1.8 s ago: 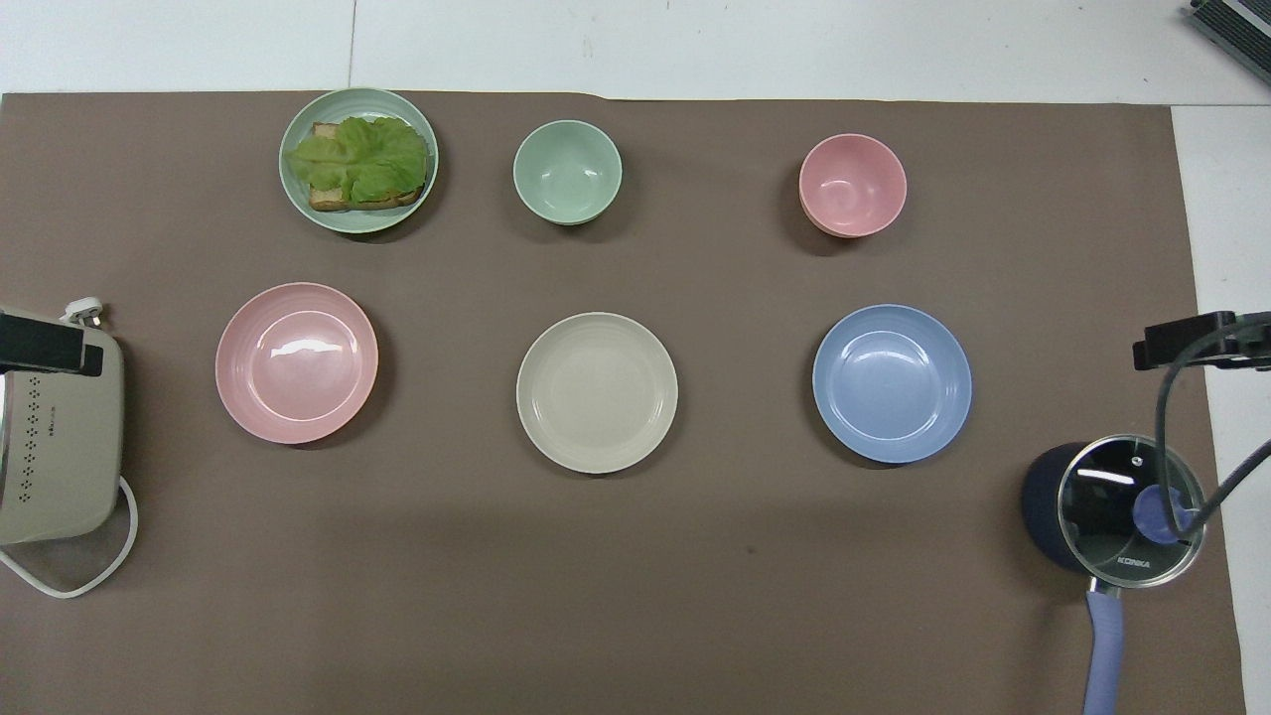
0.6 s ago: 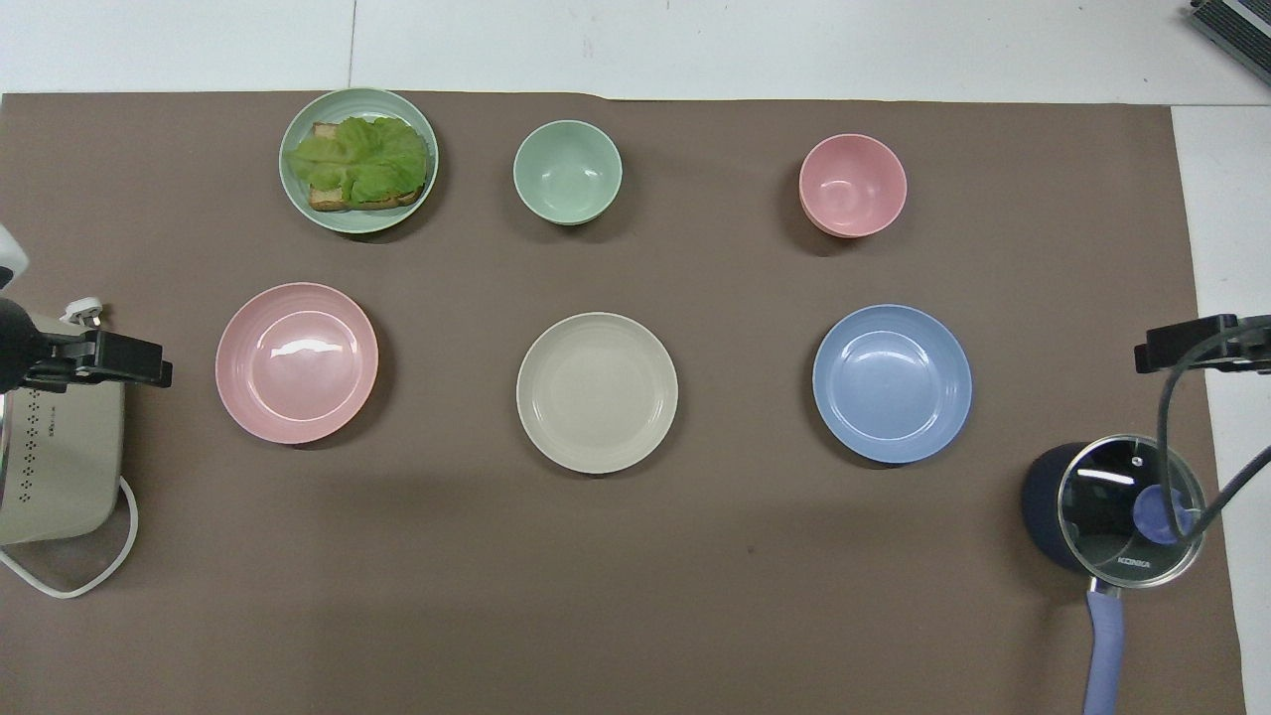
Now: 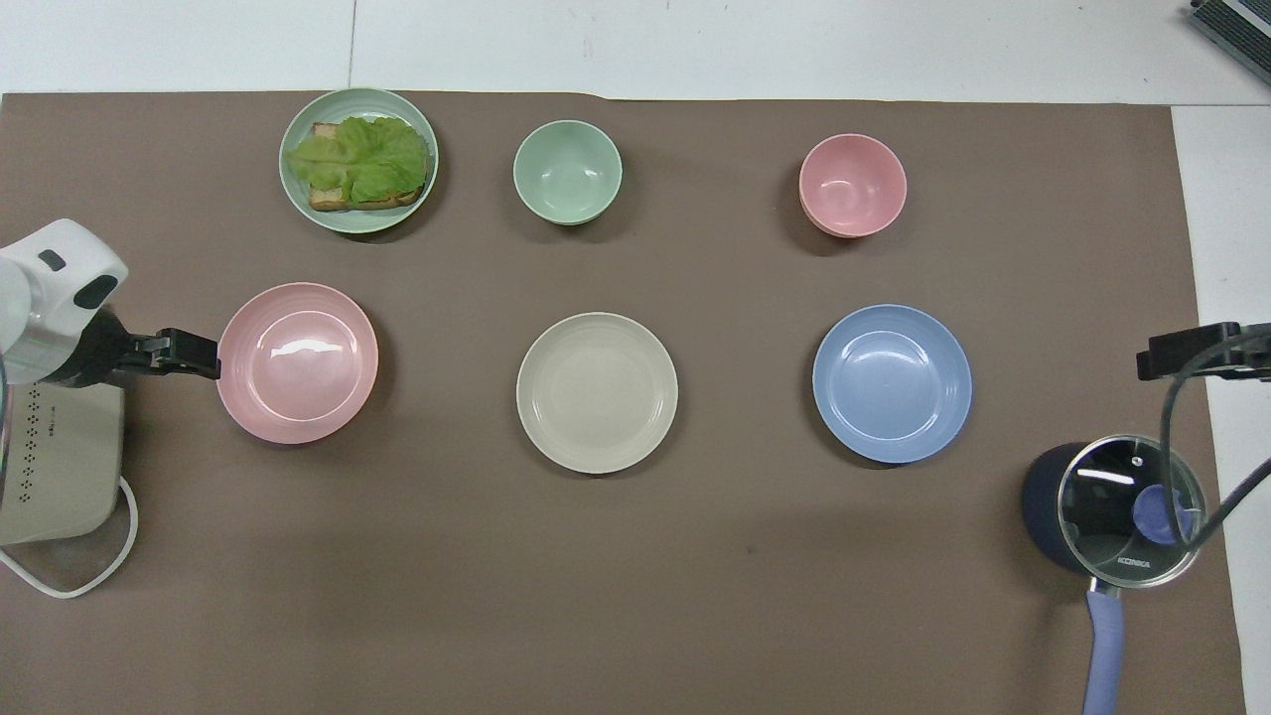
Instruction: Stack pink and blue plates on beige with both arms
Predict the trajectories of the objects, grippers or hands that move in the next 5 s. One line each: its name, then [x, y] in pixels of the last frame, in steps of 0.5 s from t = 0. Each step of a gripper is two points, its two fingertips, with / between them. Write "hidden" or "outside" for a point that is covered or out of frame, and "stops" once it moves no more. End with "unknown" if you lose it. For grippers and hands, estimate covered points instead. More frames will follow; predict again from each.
pink plate: [296, 362] [296, 362] [296, 362] [301, 368] [314, 374] [413, 379] [526, 387] [585, 391] stops
robot's left gripper: [211, 368]/[128, 377] [248, 371]/[174, 381] [254, 387]/[188, 399] [234, 389]/[224, 391] [218, 394]/[214, 395] [314, 390]/[310, 391] [441, 393]/[437, 394] [508, 402]/[505, 402] [522, 402]/[516, 403] [541, 393]/[489, 400] [469, 365]/[398, 380]
robot's right gripper: [1262, 368]/[1148, 366] [1260, 369]/[1146, 368] [1260, 369]/[1146, 368] [1260, 370]/[1146, 369] [1261, 371]/[1147, 369] [1259, 372]/[1146, 371] [1260, 375]/[1146, 373] [1259, 377]/[1145, 375] [1258, 377]/[1145, 376] [1249, 382]/[1138, 380] [1160, 372]/[1065, 371]

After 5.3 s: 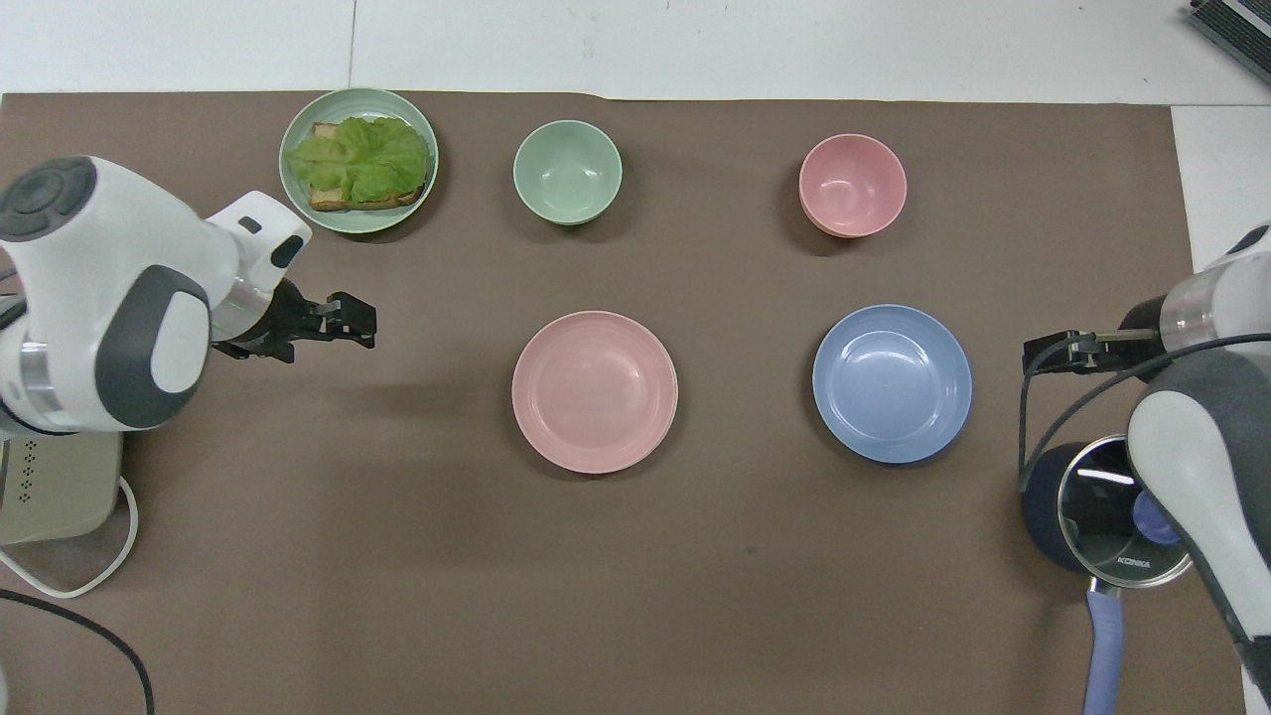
blue plate: [892, 383] [892, 383] [892, 383] [891, 382] [890, 377] [919, 364] [844, 357] [677, 350] [595, 360] [590, 373] [602, 383]
robot's left gripper: [365, 337]/[291, 352] [258, 328]/[178, 339] [190, 321]/[95, 330] [135, 321]/[27, 330] [121, 327]/[10, 336] stops
robot's right gripper: [1117, 366]/[1029, 365] [1053, 353]/[976, 350] [1000, 368]/[933, 366] [980, 378]/[942, 378] [964, 373]/[960, 373] [1006, 349]/[1002, 349] [957, 349]/[954, 349] [744, 359]/[741, 359] [682, 359]/[679, 359] [668, 383]/[665, 383] [685, 384]/[682, 384]

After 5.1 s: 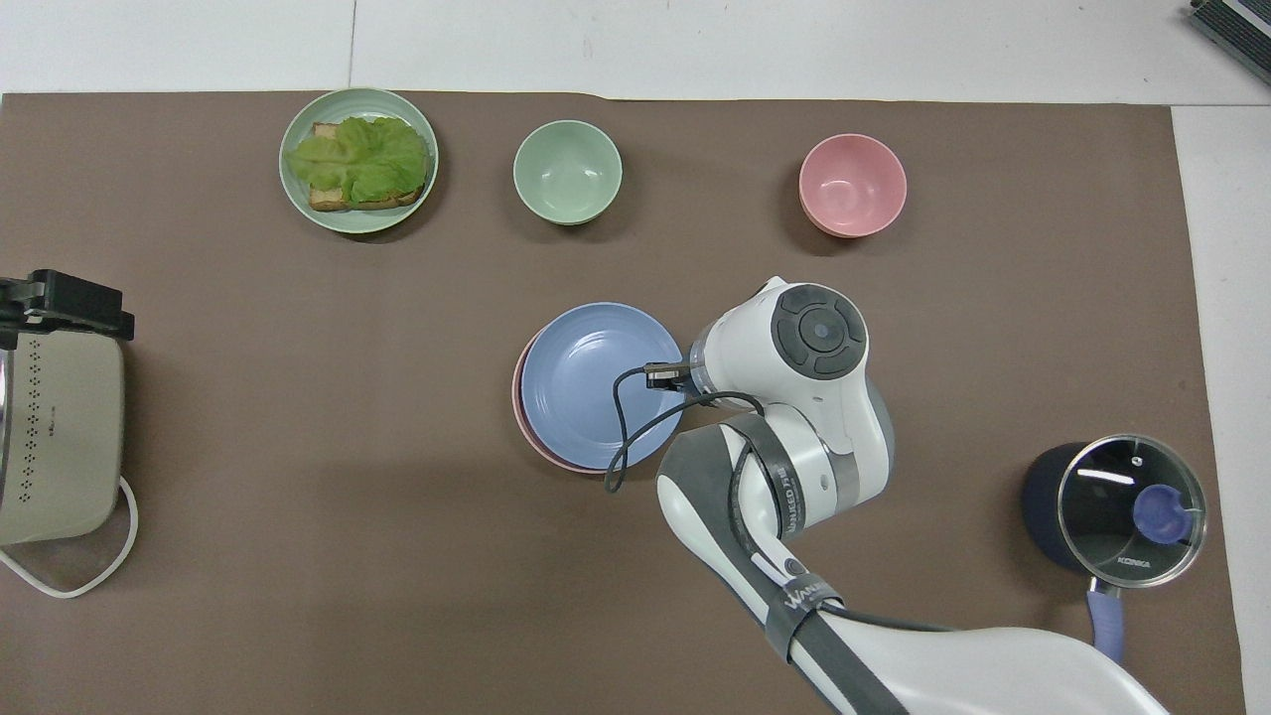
robot's right gripper: [685, 383]/[682, 383] [679, 376]/[675, 376] [681, 381]/[672, 380] [715, 360]/[651, 358] [870, 301]/[792, 296] [1002, 303]/[912, 295] [1116, 335]/[1020, 319] [1190, 347]/[1086, 331] outside/[1164, 359] [1268, 371]/[1156, 357] outside/[1153, 359]

